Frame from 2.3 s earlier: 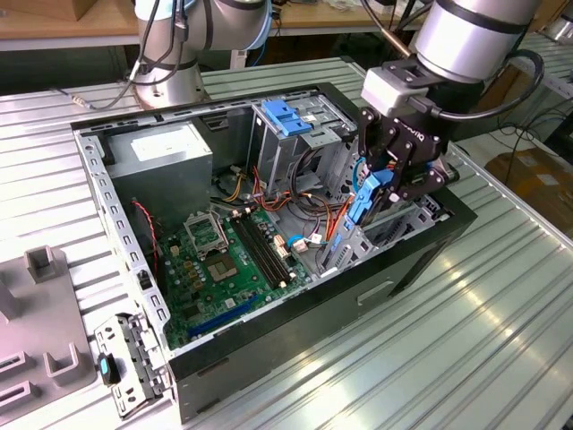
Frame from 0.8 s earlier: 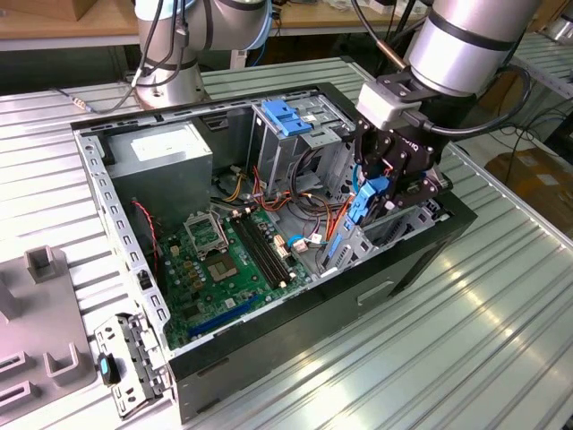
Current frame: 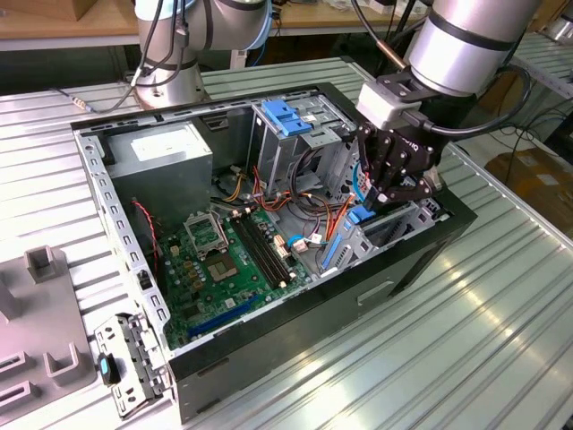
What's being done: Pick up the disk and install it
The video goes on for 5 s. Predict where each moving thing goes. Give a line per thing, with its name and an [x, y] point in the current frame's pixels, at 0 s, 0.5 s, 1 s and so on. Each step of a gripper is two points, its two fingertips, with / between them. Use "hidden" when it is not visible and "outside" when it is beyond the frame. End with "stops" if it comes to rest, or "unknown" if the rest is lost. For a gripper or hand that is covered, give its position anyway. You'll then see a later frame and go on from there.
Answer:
gripper: [375, 204]/[375, 204] [380, 202]/[380, 202] [391, 199]/[391, 199] [395, 197]/[396, 198] [400, 191]/[400, 192] [401, 188]/[402, 189] [404, 187]/[404, 187] [407, 186]/[407, 187] [407, 185]/[408, 186] stops

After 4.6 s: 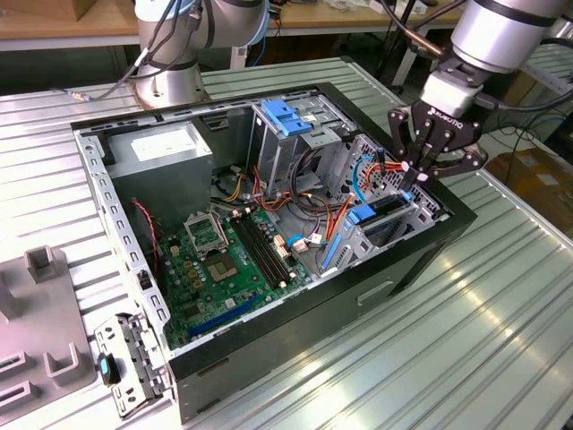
gripper: [408, 183]/[409, 184] [409, 182]/[410, 182] [410, 179]/[410, 179] [411, 176]/[411, 176] [412, 173]/[412, 173] [413, 171]/[413, 171] [414, 169]/[414, 170] [415, 167]/[416, 167] [417, 166]/[417, 166] stops

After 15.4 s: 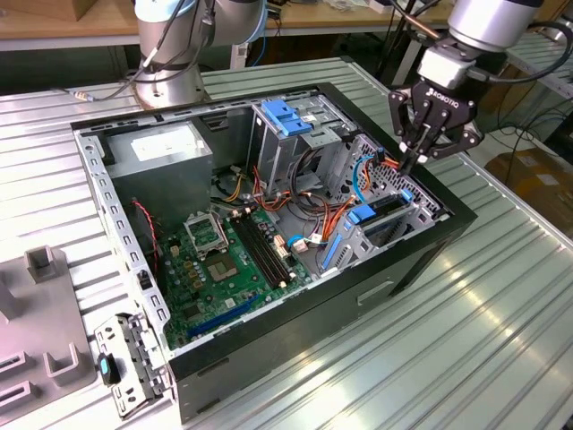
gripper: [405, 166]/[409, 168] [404, 166]/[408, 169] [401, 168]/[405, 170] [397, 169]/[400, 172] [394, 170]/[398, 173] [393, 172]/[396, 174] [396, 177]/[400, 180] [395, 178]/[398, 182] stops

